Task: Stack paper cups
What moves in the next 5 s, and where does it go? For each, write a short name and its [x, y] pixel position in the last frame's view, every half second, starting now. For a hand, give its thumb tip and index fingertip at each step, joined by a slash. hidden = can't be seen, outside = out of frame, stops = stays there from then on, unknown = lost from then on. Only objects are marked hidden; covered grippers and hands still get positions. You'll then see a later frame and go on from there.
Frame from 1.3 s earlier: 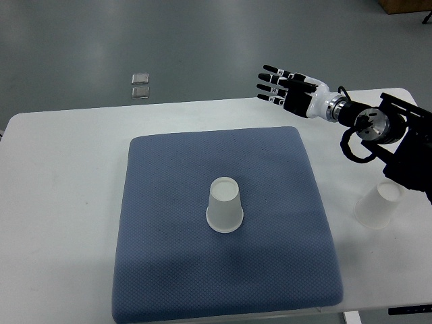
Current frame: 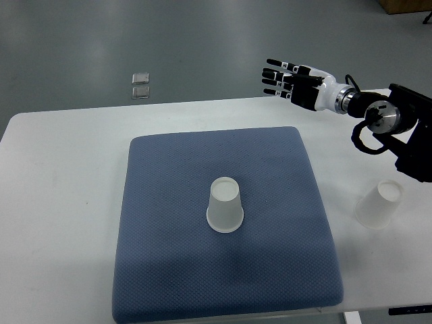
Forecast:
white paper cup: [378, 205] [378, 205] [378, 205] [378, 205] [378, 205] [378, 205] [378, 205] [378, 201] [373, 188] [335, 156] [265, 145]
five-fingered robot hand: [263, 74]/[267, 61] [283, 80]/[286, 55] [305, 116]/[288, 77] [356, 143]/[324, 100] [388, 188]/[351, 145] [395, 208]/[356, 167] [390, 214]/[355, 182] [386, 207]/[362, 186] [380, 194]/[361, 178] [343, 161]/[323, 146] [276, 146]/[252, 133]

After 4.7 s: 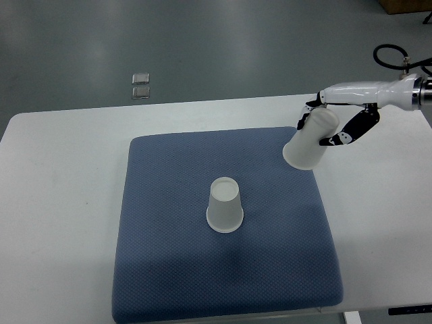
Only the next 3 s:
white paper cup: [310, 140] [253, 152] [234, 165] [228, 175] [226, 186] [225, 196] [224, 202]
five-fingered robot hand: [319, 143]/[298, 129] [264, 153]/[239, 141] [245, 168]/[220, 158] [238, 179]/[213, 169] [235, 162]/[210, 137] [232, 145]/[208, 105] [229, 134]/[207, 85]

